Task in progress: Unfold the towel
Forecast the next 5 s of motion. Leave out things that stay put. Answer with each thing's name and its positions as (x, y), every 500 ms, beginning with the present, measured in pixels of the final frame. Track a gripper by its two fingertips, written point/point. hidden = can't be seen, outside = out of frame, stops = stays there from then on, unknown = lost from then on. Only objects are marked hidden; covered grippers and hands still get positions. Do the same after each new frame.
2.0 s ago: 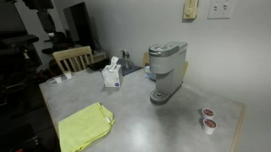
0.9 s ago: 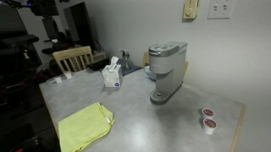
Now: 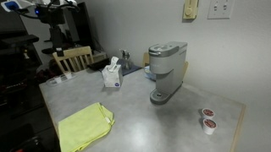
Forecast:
gripper: (63, 55)/(62, 49) (64, 63)/(63, 56) (65, 68)/(64, 60) (69, 75)/(65, 65) (76, 86)/(68, 74) (79, 94)/(69, 81) (83, 103)/(70, 89) (89, 112)/(76, 99) (93, 112)/(80, 99) (95, 125)/(84, 111) (93, 132)/(81, 116)

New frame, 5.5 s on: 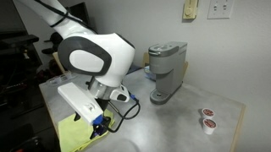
gripper: (93, 137)/(78, 121) (89, 143)/(74, 125) (91, 141)/(80, 122) (93, 142)/(86, 123) (89, 148)/(83, 128) (91, 150)/(88, 128) (93, 146)/(91, 128) (93, 144)/(92, 129) (92, 139)/(92, 135) (92, 135)/(92, 134) (91, 122)/(91, 121)

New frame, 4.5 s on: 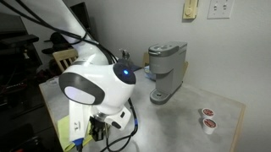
yellow-green towel: (83, 126) (84, 122) (86, 119) (82, 113) (81, 109) (81, 107) (80, 108) (81, 110) stops
gripper: (92, 134)/(92, 134) (91, 121)/(91, 120) (88, 104)/(87, 104) (81, 94)/(81, 93) (78, 87)/(78, 86) (79, 82)/(79, 81) (72, 85)/(72, 85) (71, 87)/(68, 83) (75, 89)/(69, 80) (78, 88)/(72, 78) (77, 85)/(71, 77)

